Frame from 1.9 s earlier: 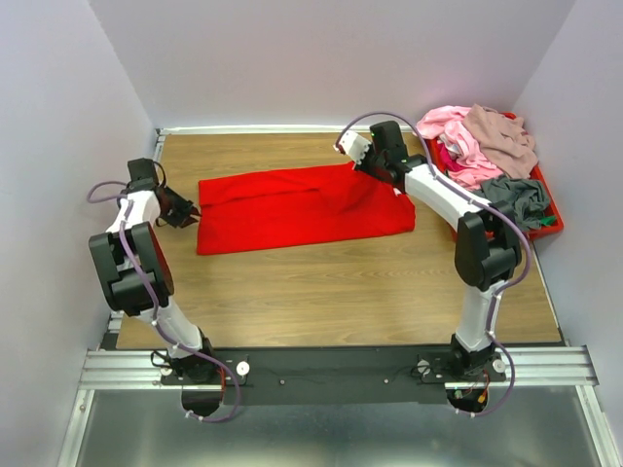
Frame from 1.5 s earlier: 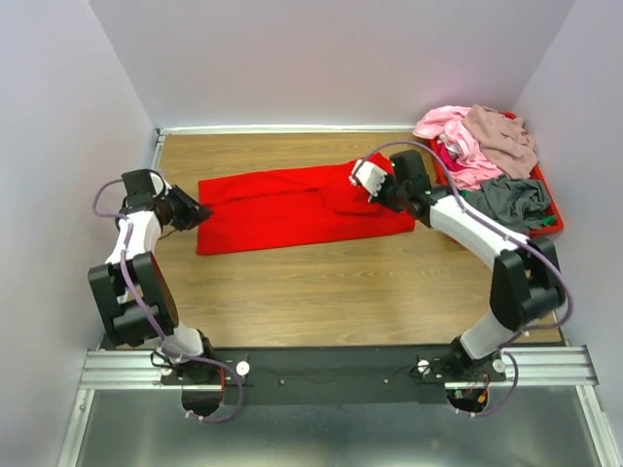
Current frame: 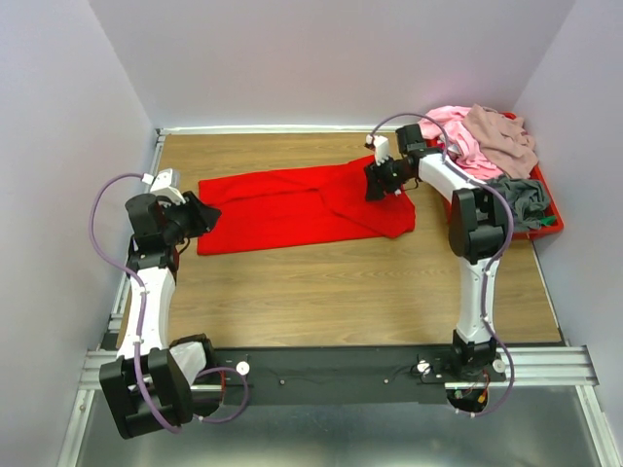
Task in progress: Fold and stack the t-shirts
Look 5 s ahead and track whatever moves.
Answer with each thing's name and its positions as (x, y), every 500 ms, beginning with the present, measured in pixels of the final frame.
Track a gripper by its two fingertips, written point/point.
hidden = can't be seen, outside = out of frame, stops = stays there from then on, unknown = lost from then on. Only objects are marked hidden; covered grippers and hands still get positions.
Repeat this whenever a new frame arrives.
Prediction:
robot's right gripper: (365, 199)/(376, 192) (367, 202)/(372, 199) (368, 192)/(368, 192) (354, 170)/(354, 170) (325, 174)/(325, 174) (335, 171)/(338, 166) (335, 175)/(339, 168) (337, 175)/(338, 174) (336, 175)/(336, 175) (331, 174)/(331, 174) (328, 177)/(334, 169)

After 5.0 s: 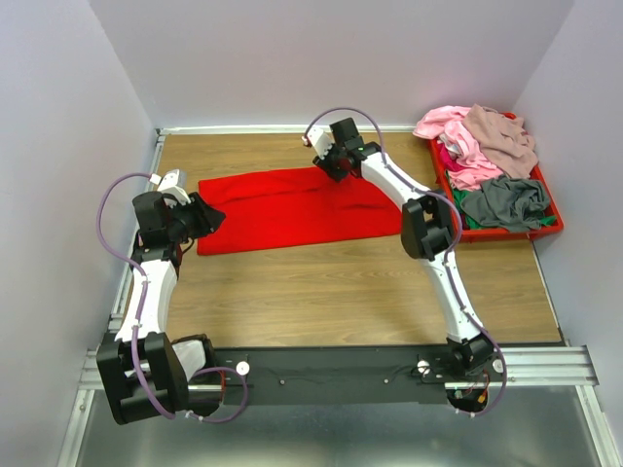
robot's left gripper: (217, 215)/(224, 213) (217, 215)/(224, 213) (217, 215)/(224, 213) (217, 215)/(224, 213) (217, 215)/(224, 213) (217, 215)/(224, 213) (217, 215)/(224, 213) (216, 215)/(224, 213) (200, 228)/(217, 218) (197, 256)/(207, 245) (203, 251)/(203, 251)
robot's right gripper: (328, 177)/(334, 169) (333, 180)/(339, 171) (334, 179)/(338, 174) (336, 177)/(336, 177) (329, 173)/(329, 173) (321, 173)/(321, 173) (312, 177)/(312, 177) (312, 188)/(325, 168) (340, 264)/(338, 239) (340, 272)/(338, 247) (341, 271)/(340, 245)

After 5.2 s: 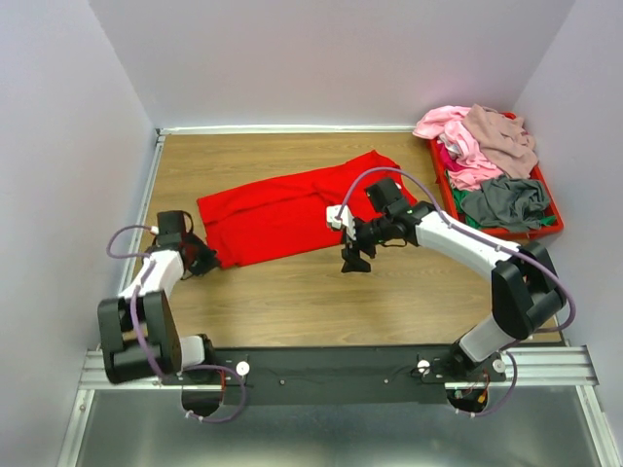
red t-shirt: (309, 211) (317, 223) (315, 228) (312, 233) (311, 236) (311, 236) (311, 236) (311, 236) (290, 223) (275, 220) (273, 220)
robot's left gripper: (220, 262)/(220, 262) (255, 288)/(255, 288) (255, 305)/(259, 301) (277, 187)/(291, 186) (322, 152)/(329, 157) (325, 166)/(331, 170) (326, 174)/(331, 178) (328, 179)/(328, 179) (304, 163)/(304, 163) (257, 172)/(257, 172) (181, 136)/(208, 128)
robot's right gripper: (342, 270)/(340, 244) (345, 266)/(345, 240) (347, 265)/(347, 238) (361, 240)/(370, 218) (380, 221)/(393, 206) (382, 221)/(395, 207) (382, 222)/(395, 208) (384, 221)/(396, 207) (384, 221)/(396, 207) (383, 223)/(395, 209) (322, 246)/(332, 235)

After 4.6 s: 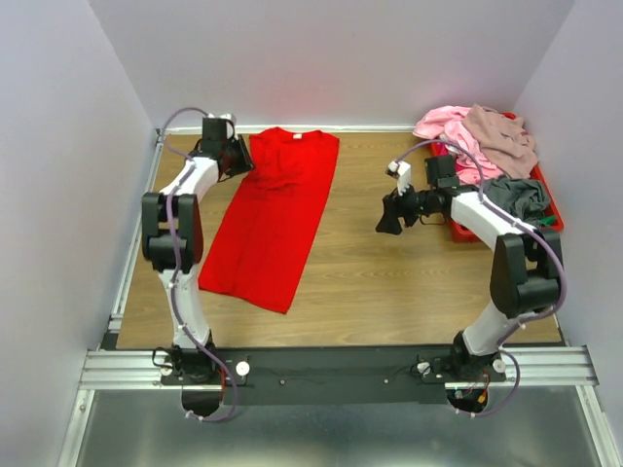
red t-shirt: (273, 220) (273, 220) (276, 221) (284, 224) (292, 227) (313, 233) (329, 239) (342, 243) stops
robot's left gripper: (247, 169)/(253, 167) (171, 169)/(199, 161) (174, 195)/(202, 189) (174, 195)/(202, 189) (176, 193)/(204, 188) (219, 184)/(245, 189) (248, 184)/(262, 179) (262, 179)/(272, 174) (269, 167)/(269, 167) (266, 163)/(266, 163) (264, 162)/(265, 161)
robot's right gripper: (376, 229)/(387, 216) (307, 246)/(321, 238) (298, 252)/(311, 251) (306, 252)/(306, 252) (336, 257)/(336, 257) (373, 258)/(373, 258) (391, 261)/(391, 261) (393, 261)/(393, 261) stops

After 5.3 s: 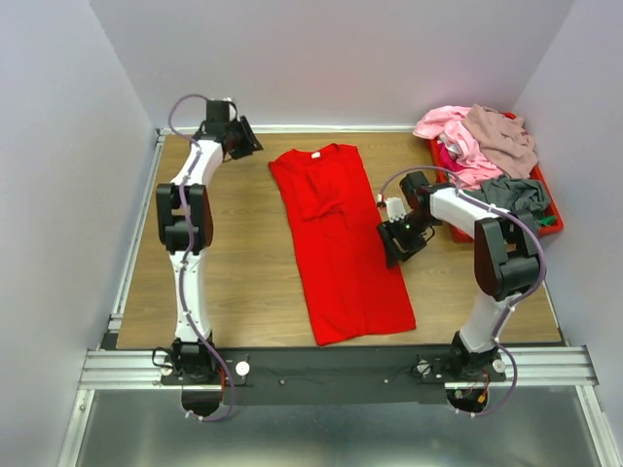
robot's left gripper: (251, 151)/(259, 147) (217, 110)/(253, 131) (356, 288)/(365, 302) (337, 343)/(341, 349) (334, 340)/(337, 345) (331, 338)/(335, 344) (334, 340)/(334, 340) (332, 340)/(332, 340) (333, 342)/(333, 342) (332, 346)/(332, 346) (331, 350)/(331, 350)
robot's right gripper: (388, 266)/(403, 259) (390, 246)/(396, 215) (402, 296)/(394, 264) (406, 313)/(400, 286) (408, 321)/(400, 295) (408, 323)/(399, 296) (410, 327)/(399, 303) (410, 324)/(401, 305) (410, 327)/(401, 313) (411, 329)/(399, 316) (417, 321)/(407, 311)

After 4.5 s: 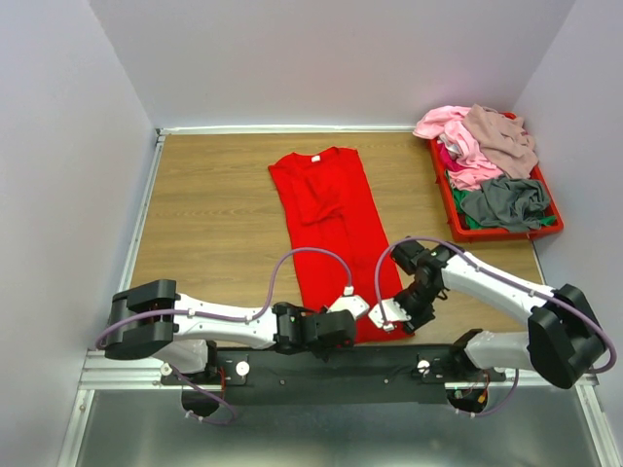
red t-shirt: (340, 249) (340, 249) (340, 250) (341, 250) (341, 251) (341, 252) (341, 251) (336, 243) (327, 233) stops
robot's left gripper: (331, 345)/(331, 345) (331, 350)/(331, 350) (331, 329)/(331, 329) (333, 327)/(333, 327) (324, 313)/(333, 319) (272, 235)/(285, 230) (283, 210)/(288, 209) (283, 193)/(283, 193) (278, 182)/(278, 182) (255, 151)/(269, 149) (288, 169)/(306, 199)
robot's right gripper: (411, 329)/(400, 316) (417, 321)/(407, 311) (414, 322)/(400, 310) (400, 332)/(388, 322) (400, 323)/(391, 310) (382, 262)/(390, 245) (375, 239)/(390, 227) (378, 235)/(394, 225) (371, 230)/(384, 227) (361, 214)/(372, 214) (376, 230)/(384, 202)

